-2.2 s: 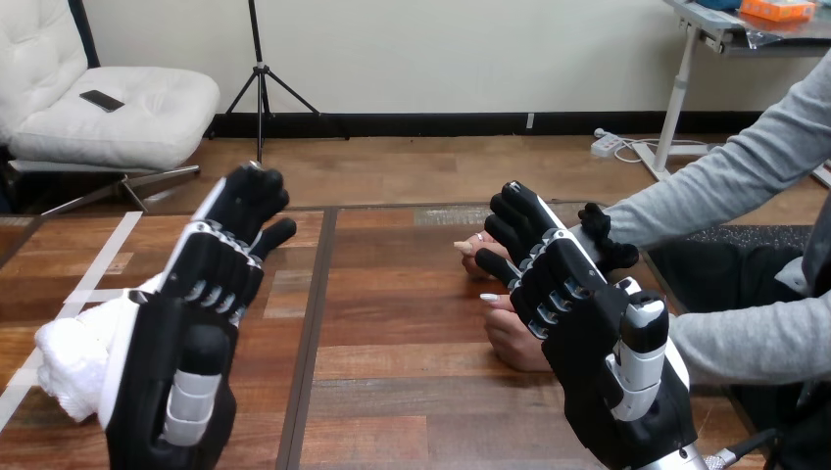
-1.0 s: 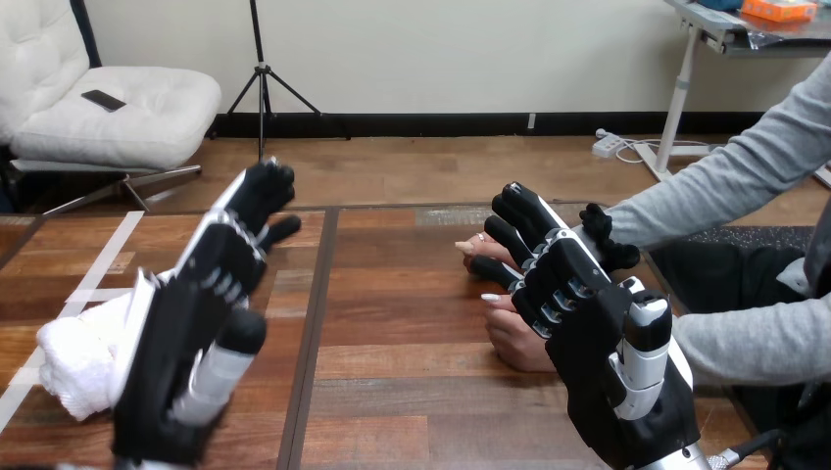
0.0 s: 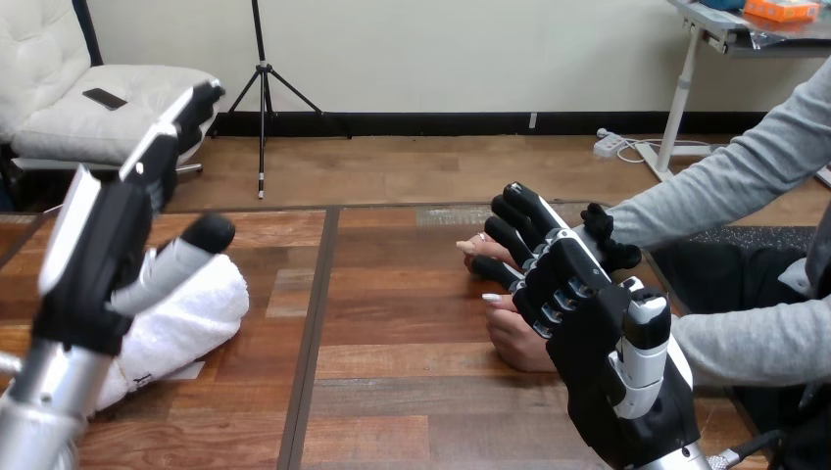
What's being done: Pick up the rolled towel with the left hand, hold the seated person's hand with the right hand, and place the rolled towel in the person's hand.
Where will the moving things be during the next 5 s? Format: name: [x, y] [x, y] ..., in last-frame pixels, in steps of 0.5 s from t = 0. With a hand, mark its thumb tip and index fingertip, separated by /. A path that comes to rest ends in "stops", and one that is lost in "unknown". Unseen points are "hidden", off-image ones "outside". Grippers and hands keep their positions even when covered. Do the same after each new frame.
left robot hand: [226, 223]/[217, 87] [234, 212]/[214, 88] [242, 200]/[211, 89] [251, 188]/[208, 90] [241, 239]/[203, 131] [226, 287]/[193, 169] [195, 314]/[169, 189] [176, 323]/[151, 198] [175, 321]/[143, 203] [179, 325]/[144, 213] [187, 332]/[148, 231]
right robot hand: [648, 297]/[510, 187] [650, 298]/[511, 187] [652, 298]/[511, 187] [654, 299]/[512, 187] [659, 296]/[512, 186] [664, 295]/[512, 186] stops
human hand (farther, with ring) on the left: [458, 244]/[475, 269] [458, 244]/[480, 270] [458, 244]/[486, 271] [458, 244]/[491, 273] stops

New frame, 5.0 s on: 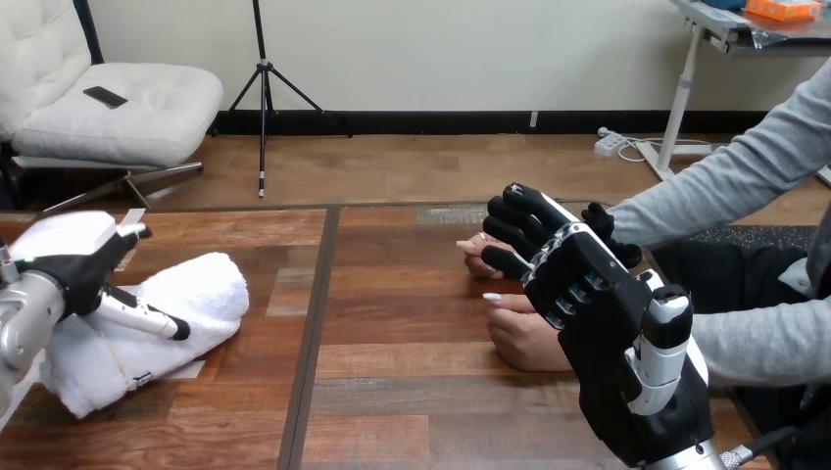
left robot hand: [187, 332]/[148, 231] [192, 345]/[144, 260] [198, 352]/[145, 278] [205, 352]/[151, 280] [206, 354]/[154, 282] [203, 356]/[153, 284] [177, 361]/[147, 283] [149, 353]/[140, 273] [151, 358]/[147, 286] [157, 364]/[144, 289] [182, 358]/[145, 283]
right robot hand: [670, 293]/[509, 188] [671, 293]/[511, 187] [672, 292]/[513, 187] [674, 291]/[515, 187] [675, 290]/[515, 187] [675, 290]/[515, 186] [678, 290]/[518, 186] [684, 288]/[522, 184] [697, 287]/[534, 183] stops

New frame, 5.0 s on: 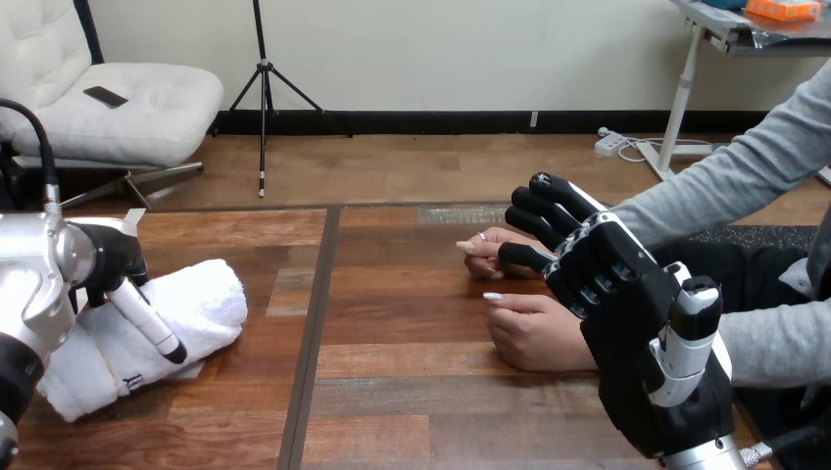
rolled white towel: [140, 339] [142, 337] [144, 337] [147, 339] [151, 345] [157, 355] [158, 356] [160, 354] [163, 351] [165, 347] [163, 344]
left robot hand: [182, 358]/[145, 283] [195, 355]/[149, 282] [204, 355]/[153, 282] [196, 363]/[157, 285] [174, 367]/[157, 290] [161, 362]/[163, 299] [166, 362]/[165, 302] [167, 361]/[166, 302] [170, 357]/[168, 300] [173, 349]/[170, 296] [170, 348]/[164, 293]
right robot hand: [701, 284]/[535, 179] [703, 281]/[535, 174] [704, 278]/[535, 170] [704, 278]/[535, 170] [706, 277]/[538, 168] [710, 277]/[545, 165] stops

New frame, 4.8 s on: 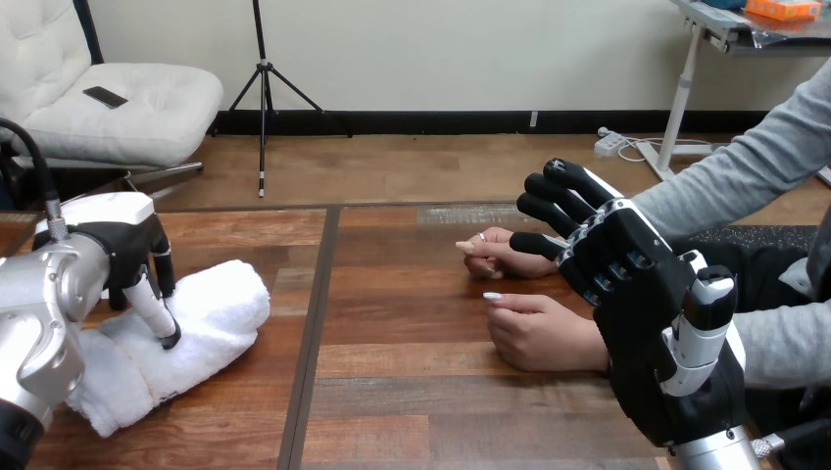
left robot hand: [173, 345]/[169, 293] [166, 353]/[158, 291] [187, 346]/[157, 286] [214, 334]/[163, 280] [236, 325]/[176, 277] [246, 319]/[182, 276] [244, 315]/[180, 265] [243, 312]/[183, 241] [238, 300]/[176, 212] [228, 275]/[156, 174] [231, 271]/[151, 167]

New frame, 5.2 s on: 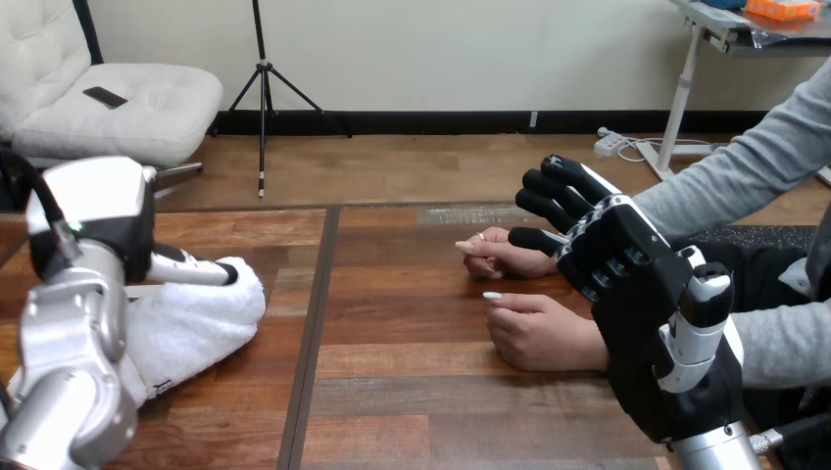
left robot hand: [236, 275]/[153, 173] [256, 284]/[169, 192] [265, 294]/[176, 211] [264, 305]/[173, 228] [260, 317]/[168, 244] [254, 330]/[161, 255] [255, 339]/[166, 261] [255, 345]/[169, 267] [264, 351]/[179, 270] [271, 358]/[189, 273] [274, 355]/[191, 273]
right robot hand: [710, 271]/[544, 161] [709, 272]/[542, 161] [708, 273]/[542, 161] [709, 273]/[542, 161] [711, 273]/[543, 161] [716, 273]/[545, 160] [717, 273]/[546, 160] [718, 274]/[547, 161] [722, 273]/[548, 158] [727, 273]/[549, 155] [742, 275]/[554, 150]

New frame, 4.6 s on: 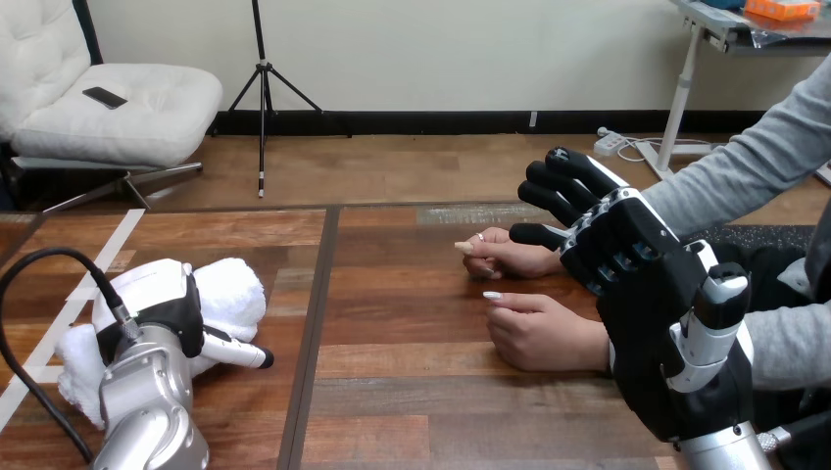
rolled white towel: [161, 340] [161, 340] [159, 338] [157, 336] [155, 334] [153, 333] [152, 333] [150, 335] [146, 337] stops
left robot hand: [273, 360]/[191, 274] [274, 354]/[191, 273] [269, 352]/[187, 272] [264, 351]/[183, 270] [258, 350]/[179, 269] [253, 351]/[176, 269] [246, 353]/[172, 270] [236, 358]/[167, 273] [222, 363]/[160, 276] [215, 369]/[154, 280] [215, 371]/[153, 281]
right robot hand: [728, 273]/[549, 154] [746, 276]/[555, 149] [755, 279]/[558, 146] [762, 281]/[561, 144] [770, 284]/[564, 142] stops

